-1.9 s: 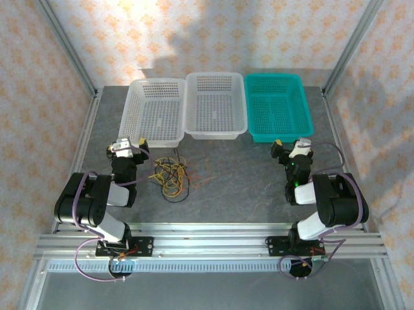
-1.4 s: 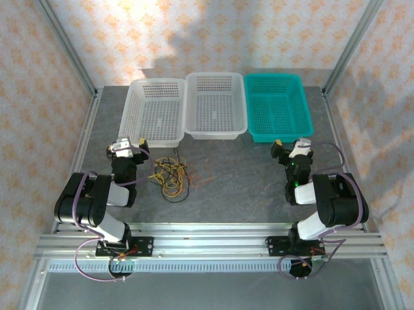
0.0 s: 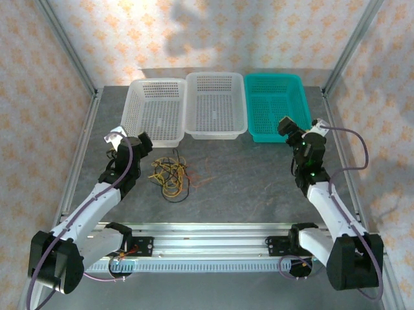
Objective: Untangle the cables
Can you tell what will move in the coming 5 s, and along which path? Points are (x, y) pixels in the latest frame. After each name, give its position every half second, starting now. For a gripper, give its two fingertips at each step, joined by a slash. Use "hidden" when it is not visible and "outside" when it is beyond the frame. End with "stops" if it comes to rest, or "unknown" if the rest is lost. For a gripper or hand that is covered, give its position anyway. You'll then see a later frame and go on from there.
yellow cable: (169, 176) (169, 176) (169, 176) (172, 177) (187, 178) (214, 177) (220, 176) (215, 176) stops
short black cable: (172, 167) (172, 167) (172, 167) (173, 167) (187, 166) (210, 166) (216, 165) (213, 165) stops
long black cable: (174, 183) (174, 183) (174, 183) (175, 183) (189, 184) (217, 183) (228, 181) stops
thin orange cable: (189, 176) (189, 176) (189, 176) (189, 176) (202, 175) (225, 171) (235, 169) stops
thin orange cable: (197, 178) (197, 178) (197, 178) (197, 178) (208, 177) (229, 168) (238, 163) stops
robot's left gripper: (118, 146)/(140, 135) (138, 166)/(157, 156) (146, 167)/(165, 159) (155, 167)/(173, 160) (176, 171)/(193, 166) (220, 172)/(235, 170) (217, 167)/(235, 165) (208, 168)/(227, 167) (185, 161)/(204, 160) (172, 159)/(190, 154) (171, 164)/(187, 158)
robot's right gripper: (288, 119)/(306, 131) (265, 121)/(281, 128) (223, 135)/(240, 134) (223, 132)/(241, 130) (231, 129)/(248, 130) (263, 140)/(280, 151) (269, 147)/(287, 158) (258, 153)/(274, 158) (244, 154)/(253, 153) (222, 152)/(226, 151) (214, 163)/(218, 163)

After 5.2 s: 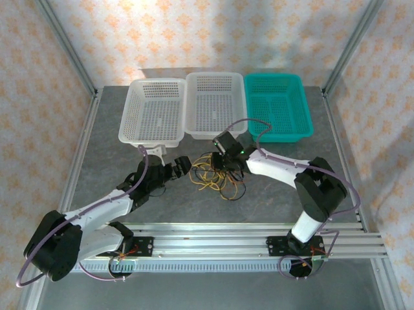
short black cable: (212, 165) (212, 165) (214, 162) (218, 157) (222, 150) (226, 137) (239, 126) (255, 118) (267, 113) (265, 105) (274, 94)
robot's left gripper: (172, 166)/(189, 160) (177, 164)/(194, 158) (191, 160)/(209, 156) (191, 163)/(211, 161) (187, 166)/(207, 164) (186, 167)/(206, 164) (186, 167)/(206, 164) (186, 167)/(206, 164) (185, 146)/(208, 144) (200, 117)/(223, 117) (227, 106)/(249, 106)
robot's right gripper: (214, 163)/(219, 163) (216, 162)/(216, 162) (217, 154)/(217, 154) (219, 146)/(219, 146) (226, 133)/(226, 133) (231, 119)/(231, 119) (243, 110)/(243, 110) (263, 104)/(263, 104) (279, 91)/(279, 91) (278, 79)/(278, 79) (288, 68)/(288, 68)

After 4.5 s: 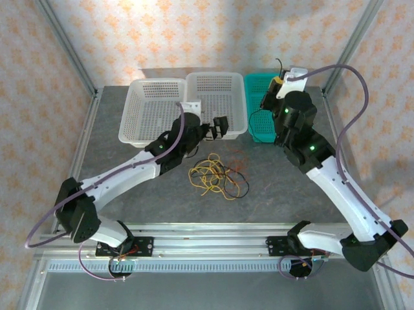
short black cable: (265, 105) (274, 94) (274, 104) (274, 108) (274, 110) stops
robot's left gripper: (199, 118)/(223, 118) (227, 106)/(249, 106) (230, 114)/(251, 115) (237, 117)/(257, 118) (240, 115)/(261, 117) (229, 122)/(250, 124) (204, 147)/(225, 147) (190, 160)/(211, 158) (190, 164)/(211, 162) (193, 160)/(215, 158) (205, 159)/(226, 158)
robot's right gripper: (278, 79)/(278, 79) (288, 68)/(288, 68) (289, 85)/(289, 85) (281, 100)/(281, 100) (273, 100)/(280, 105) (279, 96)/(288, 100) (248, 130)/(257, 132) (236, 159)/(244, 159) (233, 164)/(239, 164) (235, 165)/(236, 165) (237, 152)/(237, 152)

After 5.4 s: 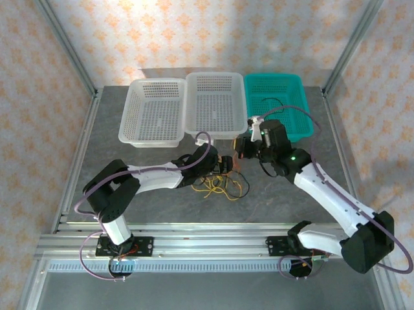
thin orange cable: (235, 159) (237, 142) (239, 125) (241, 119) (244, 116) (233, 113) (222, 110) (211, 107) (208, 112) stops
robot's left gripper: (208, 161)/(229, 161) (208, 163)/(229, 163) (208, 163)/(229, 163) (209, 157)/(230, 156) (193, 143)/(215, 140) (172, 134)/(192, 127) (172, 117)/(191, 110) (172, 118)/(191, 111) (173, 119)/(192, 112) (184, 131)/(204, 128) (203, 152)/(224, 152)
robot's right gripper: (236, 143)/(236, 143) (237, 128)/(237, 128) (245, 111)/(245, 111) (253, 107)/(253, 107) (252, 104)/(252, 104) (234, 96)/(234, 96) (213, 76)/(213, 76) (209, 82)/(209, 82) (209, 84)/(214, 82) (214, 103)/(219, 102) (237, 136)/(243, 136)

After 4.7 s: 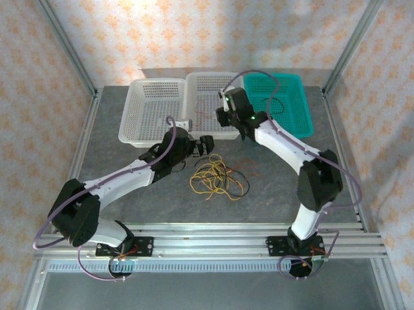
thin orange cable: (243, 168) (243, 168) (243, 168) (243, 168) (243, 168) (243, 168) (244, 167) (246, 160) (250, 150) (255, 141) (268, 129)
robot's left gripper: (190, 141)/(210, 139) (212, 158)/(233, 161) (227, 167)/(247, 172) (229, 167)/(250, 173) (229, 167)/(249, 172) (229, 167)/(249, 172) (227, 166)/(247, 171) (220, 160)/(241, 163) (218, 164)/(239, 167) stops
robot's right gripper: (220, 112)/(225, 111) (246, 145)/(253, 146) (261, 168)/(267, 170) (260, 167)/(266, 170) (258, 170)/(263, 173) (257, 171)/(260, 173) (260, 171)/(260, 171) (265, 149)/(265, 149) (264, 132)/(264, 132) (271, 114)/(271, 114) (292, 98)/(292, 98)

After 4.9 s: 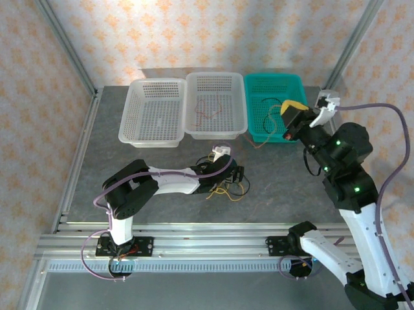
thin orange cable: (265, 128) (281, 135) (272, 116) (262, 98) (253, 79) (238, 92) (223, 105) (220, 111) (219, 114) stops
robot's left gripper: (217, 165)/(238, 169) (217, 165)/(239, 169) (215, 144)/(238, 148) (195, 125)/(218, 125) (191, 103)/(215, 101) (189, 108)/(211, 106) (185, 113)/(206, 110) (184, 119)/(205, 116) (180, 126)/(201, 122) (187, 138)/(208, 137) (193, 160)/(215, 161)
robot's right gripper: (286, 102)/(286, 102) (301, 92)/(301, 92) (296, 86)/(296, 86) (274, 71)/(274, 71) (255, 41)/(255, 41) (231, 63)/(231, 63) (223, 81)/(223, 81) (214, 98)/(218, 99) (213, 94)/(222, 95) (217, 102)/(225, 102) (228, 148)/(237, 148)

